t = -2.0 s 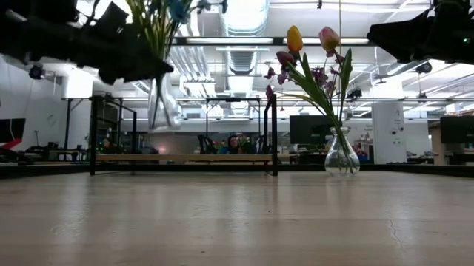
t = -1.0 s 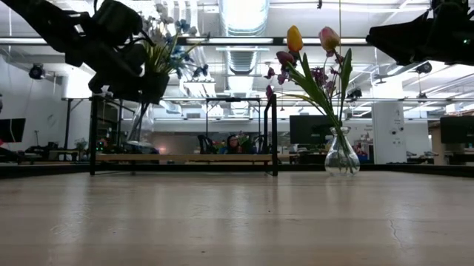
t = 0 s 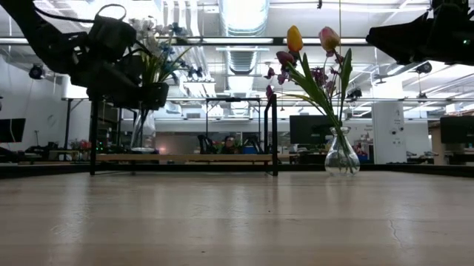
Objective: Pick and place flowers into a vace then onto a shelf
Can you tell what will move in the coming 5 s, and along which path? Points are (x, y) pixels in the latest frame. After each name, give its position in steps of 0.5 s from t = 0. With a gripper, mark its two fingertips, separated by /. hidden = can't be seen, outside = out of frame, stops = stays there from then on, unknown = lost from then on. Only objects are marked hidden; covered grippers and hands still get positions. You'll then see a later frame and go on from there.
tall clear glass vase: (144, 126) (144, 126) (144, 127) (144, 127) (143, 127) (142, 127) (147, 127) (147, 127) (153, 126) (158, 126) (162, 126)
white and blue flower bouquet: (158, 75) (157, 75) (156, 76) (156, 76) (155, 76) (154, 76) (159, 76) (159, 76) (166, 75) (171, 72) (174, 72)
wooden shelf with black metal frame: (185, 140) (185, 140) (185, 140) (185, 140) (184, 140) (181, 140) (181, 140) (181, 140) (189, 140) (194, 140) (199, 140)
robot's left gripper: (143, 103)/(154, 103) (143, 104)/(155, 104) (142, 101)/(156, 102) (138, 101)/(151, 102) (133, 98)/(145, 99) (133, 96)/(144, 96) (137, 96)/(147, 96) (139, 93)/(148, 91) (147, 85)/(150, 78) (147, 78)/(148, 70) (149, 66)/(148, 55)

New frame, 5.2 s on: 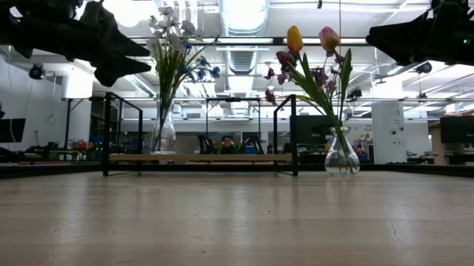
robot's left gripper: (147, 61)/(145, 49) (144, 46)/(137, 36) (133, 49)/(131, 46) (118, 47)/(118, 47) (114, 51)/(114, 50) (114, 52)/(114, 52) (114, 52)/(114, 52) (114, 51)/(114, 51) (114, 53)/(114, 53) (114, 54)/(114, 54) (114, 57)/(114, 57)
robot's right gripper: (369, 32)/(366, 39) (369, 32)/(366, 39) (368, 36)/(364, 45) (366, 51)/(361, 58) (359, 86)/(360, 96) (357, 128)/(369, 129) (346, 127)/(360, 130) (333, 132)/(349, 133) (329, 145)/(350, 142) (325, 144)/(343, 141) (331, 143)/(339, 142)

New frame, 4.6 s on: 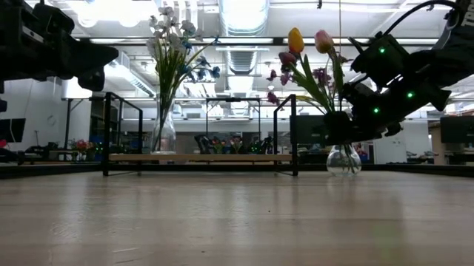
round clear glass vase: (343, 153) (349, 152) (342, 123) (320, 79) (271, 60) (232, 67) (213, 88) (204, 110) (217, 125) (224, 132) (224, 132)
tulip and purple flower bouquet: (316, 93) (313, 99) (315, 65) (310, 17) (273, 1) (235, 5) (213, 23) (202, 44) (208, 59) (211, 65) (212, 66)
robot's right gripper: (326, 144)/(343, 142) (331, 143)/(339, 142) (328, 123)/(336, 123) (310, 60)/(315, 65) (259, 36)/(266, 41) (222, 49)/(229, 54) (205, 70)/(213, 74) (192, 93)/(201, 97) (205, 110)/(214, 112) (213, 119)/(222, 121) (212, 119)/(222, 121)

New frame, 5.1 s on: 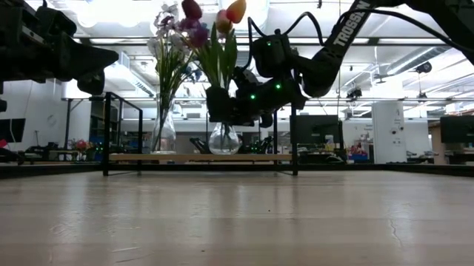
tall clear glass vase: (164, 126) (164, 126) (170, 124) stops
round clear glass vase: (224, 132) (224, 132) (230, 132) (234, 132) stops
tulip and purple flower bouquet: (213, 66) (213, 66) (221, 65) (231, 64) stops
wooden shelf with black metal frame: (201, 140) (201, 140) (212, 139) stops
robot's right gripper: (212, 119)/(223, 121) (212, 113)/(229, 117) (236, 105)/(250, 107) (304, 74)/(303, 79) (347, 70)/(345, 72) (362, 69)/(361, 69) (372, 62)/(371, 63) stops

